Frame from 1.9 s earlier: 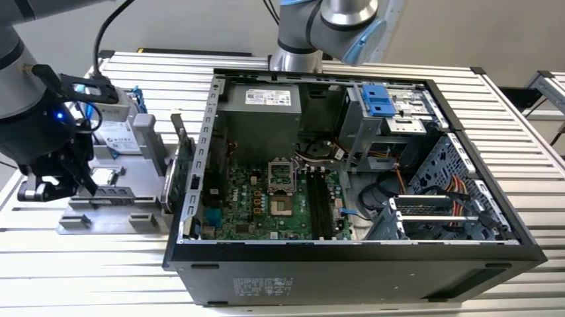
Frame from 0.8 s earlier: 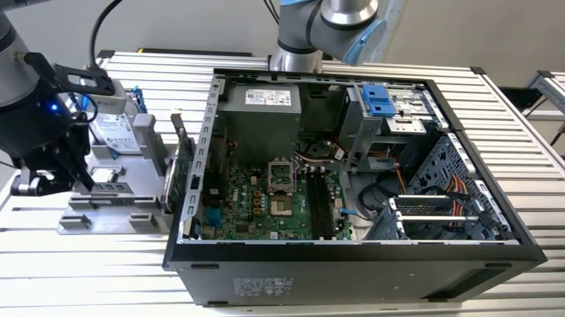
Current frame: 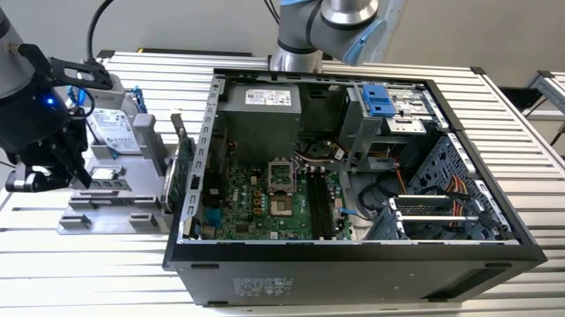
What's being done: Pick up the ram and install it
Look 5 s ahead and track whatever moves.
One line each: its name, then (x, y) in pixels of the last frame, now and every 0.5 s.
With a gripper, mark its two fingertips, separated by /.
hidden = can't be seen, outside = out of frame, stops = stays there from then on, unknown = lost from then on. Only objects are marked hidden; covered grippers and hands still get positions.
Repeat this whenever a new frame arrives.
RAM stick: (80, 185) (79, 182) (77, 179) (75, 176) (73, 173) (71, 170) (68, 167) (66, 164) (63, 160) (60, 156) (57, 151)
gripper: (83, 183)/(83, 183) (81, 181)/(81, 181) (79, 178)/(79, 178) (77, 176)/(77, 176) (75, 173)/(75, 173) (73, 170)/(73, 170) (70, 166)/(70, 166) (68, 163)/(68, 163) (65, 159)/(65, 159) (62, 155)/(62, 155) (58, 150)/(58, 150)

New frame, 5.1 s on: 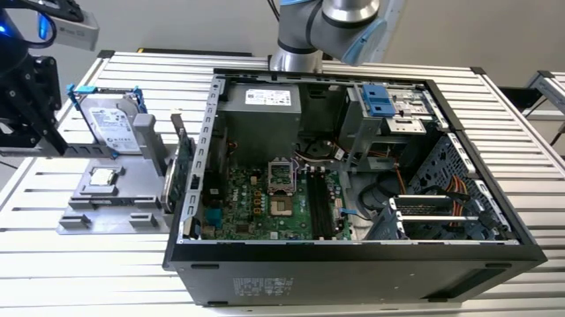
RAM stick: (56, 151) (55, 148) (55, 147) (55, 147) (56, 147) (58, 147) (62, 147) (65, 147) (69, 147) (73, 147) (78, 147)
gripper: (57, 149)/(57, 149) (55, 147)/(55, 147) (55, 146)/(55, 146) (55, 146)/(55, 146) (58, 146)/(58, 146) (62, 146)/(62, 146) (66, 146)/(66, 146) (71, 146)/(71, 146) (75, 146)/(75, 146) (81, 146)/(81, 146) (86, 146)/(86, 146)

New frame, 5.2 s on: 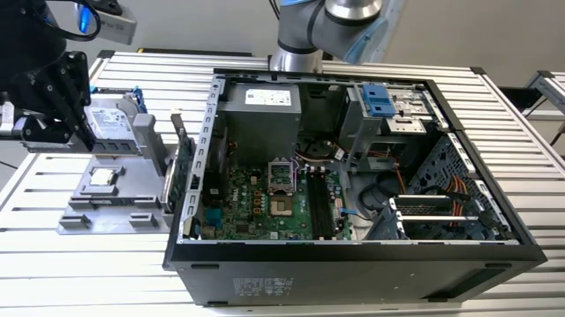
RAM stick: (80, 147) (85, 147) (90, 147) (94, 147) (99, 147) (104, 147) (110, 147) (115, 147) (120, 147) (125, 147) (130, 147)
gripper: (88, 146)/(88, 146) (93, 146)/(93, 146) (97, 146)/(97, 146) (101, 146)/(101, 146) (105, 146)/(105, 146) (110, 147)/(110, 147) (115, 147)/(115, 147) (120, 147)/(120, 147) (125, 147)/(125, 147) (131, 147)/(131, 147) (136, 147)/(136, 147)

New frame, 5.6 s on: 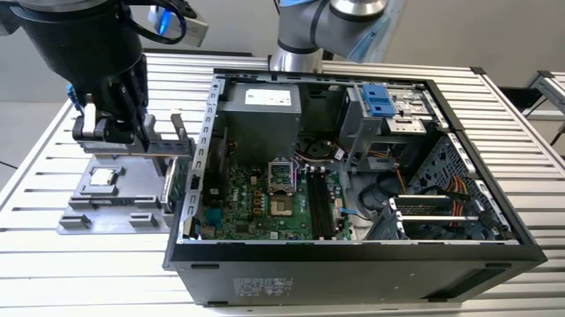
RAM stick: (136, 147) (142, 147) (147, 148) (153, 148) (158, 148) (164, 148) (170, 148) (176, 148) (182, 148) (188, 148) (193, 148)
gripper: (143, 147)/(143, 147) (148, 147)/(148, 147) (154, 147)/(154, 147) (159, 147)/(159, 147) (165, 147)/(165, 147) (171, 147)/(171, 147) (177, 147)/(177, 147) (184, 147)/(184, 147) (189, 147)/(189, 147) (194, 148)/(194, 148) (200, 148)/(200, 148)

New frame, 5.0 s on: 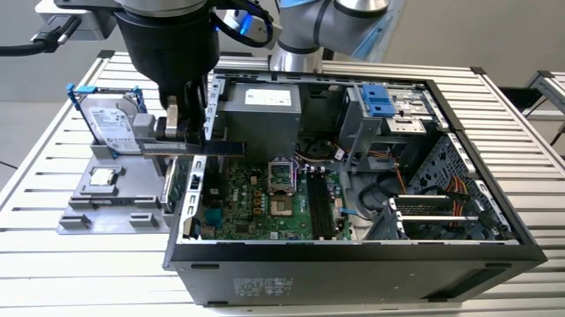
RAM stick: (193, 148) (199, 148) (204, 148) (209, 148) (215, 148) (220, 148) (225, 148) (231, 148) (236, 148) (240, 148) (245, 148)
gripper: (200, 148)/(200, 148) (205, 148)/(205, 148) (211, 148)/(211, 148) (216, 148)/(216, 148) (222, 148)/(222, 148) (227, 148)/(227, 148) (233, 148)/(233, 148) (238, 148)/(238, 148) (244, 148)/(244, 148) (248, 148)/(248, 148) (253, 148)/(253, 148)

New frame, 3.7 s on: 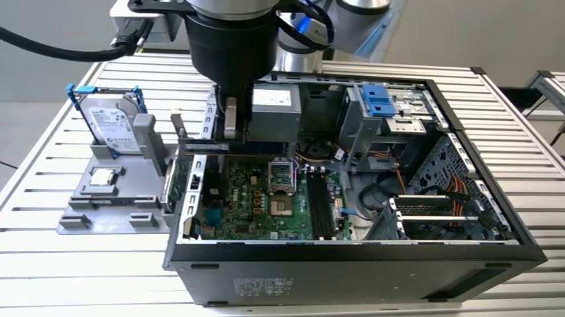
RAM stick: (233, 148) (238, 148) (242, 148) (247, 148) (252, 148) (257, 148) (262, 148) (267, 148) (272, 148) (277, 148) (280, 148)
gripper: (240, 148)/(240, 148) (246, 148)/(246, 148) (250, 148)/(250, 148) (255, 148)/(255, 148) (260, 148)/(260, 148) (265, 148)/(265, 148) (270, 148)/(270, 148) (274, 148)/(274, 148) (279, 149)/(279, 149) (282, 149)/(282, 149) (286, 149)/(286, 149)

